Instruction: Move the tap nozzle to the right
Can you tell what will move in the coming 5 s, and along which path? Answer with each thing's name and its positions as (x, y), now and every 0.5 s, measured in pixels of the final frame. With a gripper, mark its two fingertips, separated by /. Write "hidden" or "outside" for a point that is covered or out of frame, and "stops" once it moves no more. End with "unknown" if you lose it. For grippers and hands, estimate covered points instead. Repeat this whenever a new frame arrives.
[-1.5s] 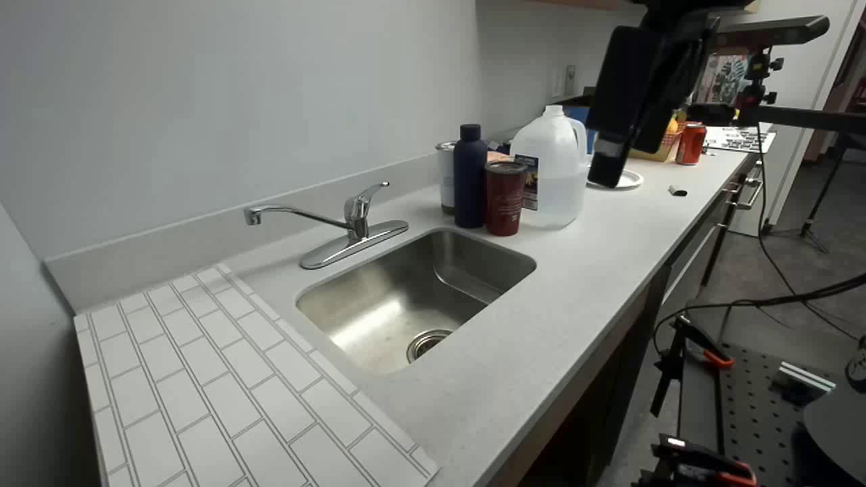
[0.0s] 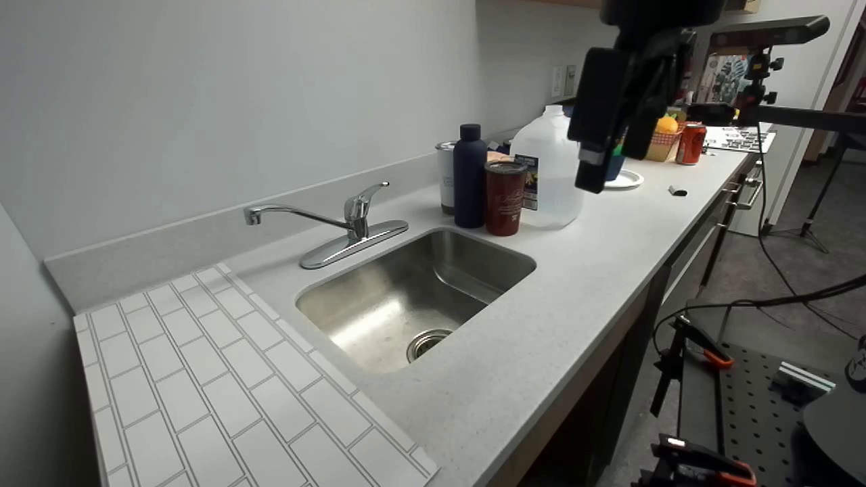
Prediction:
gripper: (630, 155)/(589, 186) (573, 177)/(527, 208) (473, 221)/(421, 257) (470, 217)/(419, 252) (462, 183)/(425, 207) (425, 167)/(388, 183) (424, 166)/(387, 182) (419, 162)/(380, 176) (382, 148)/(346, 159) (342, 152)/(303, 160) (310, 173)/(266, 183)

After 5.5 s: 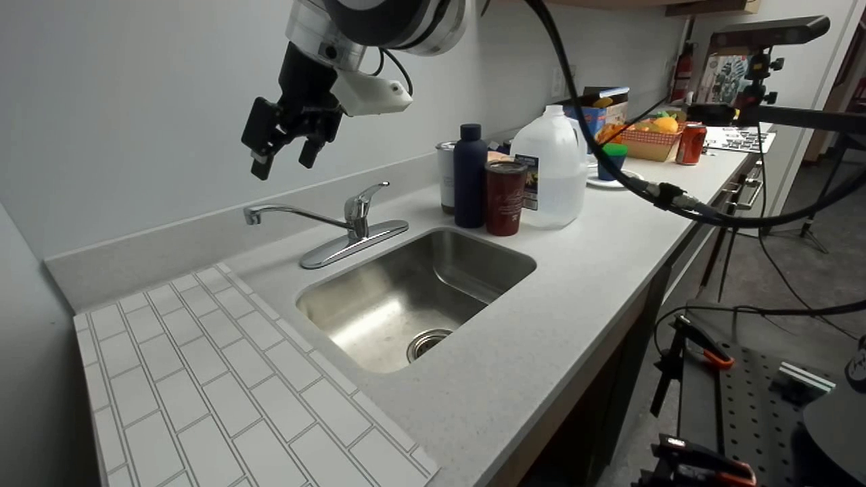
gripper: (303, 164)/(260, 175) (283, 157)/(242, 170) (277, 190)/(237, 206) (272, 211)/(232, 227) (256, 229)/(207, 236) (251, 235)/(195, 234) (248, 174)/(200, 179) (266, 180)/(228, 195) (249, 201)/(208, 214) (248, 213)/(201, 215) (261, 218)/(211, 210)

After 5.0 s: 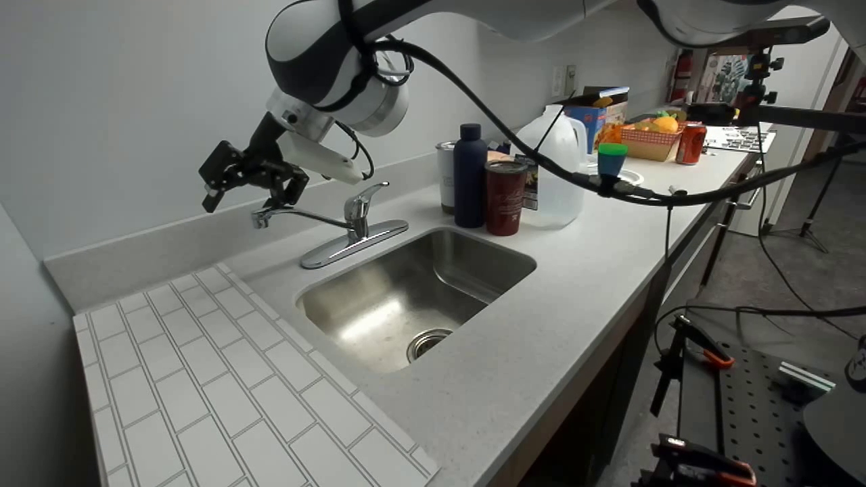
chrome tap spout: (299, 216) (327, 222) (355, 222) (376, 220) (383, 218) (383, 217) (384, 216) (386, 214) (389, 212) (392, 210) (396, 208)
gripper: (261, 218)/(211, 210) (295, 226)/(244, 215) (336, 229)/(286, 219) (408, 251)/(366, 251) (415, 243)/(378, 251) (403, 228)/(368, 240) (408, 207)/(375, 221) (412, 196)/(379, 208) (415, 198)/(380, 209) (432, 199)/(396, 208) (431, 194)/(396, 204)

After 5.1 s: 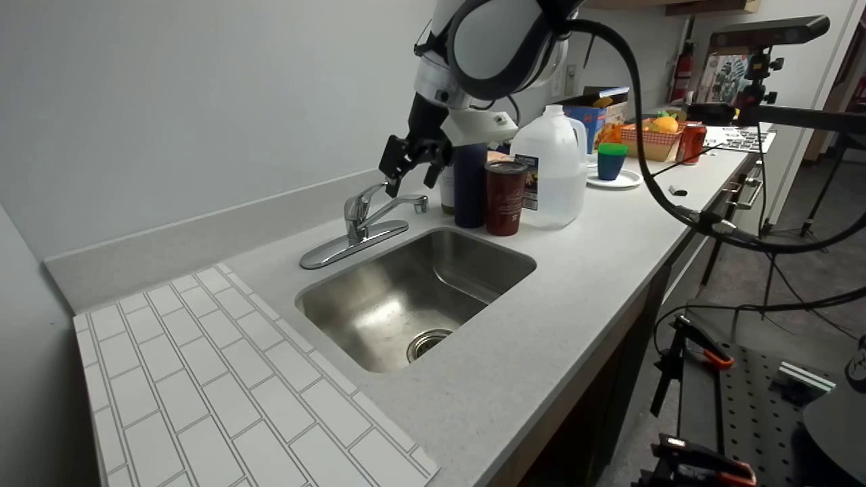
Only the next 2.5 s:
gripper: (427, 186)/(392, 195) (407, 154)/(370, 160) (418, 132)/(379, 138) (437, 133)/(397, 141) stops

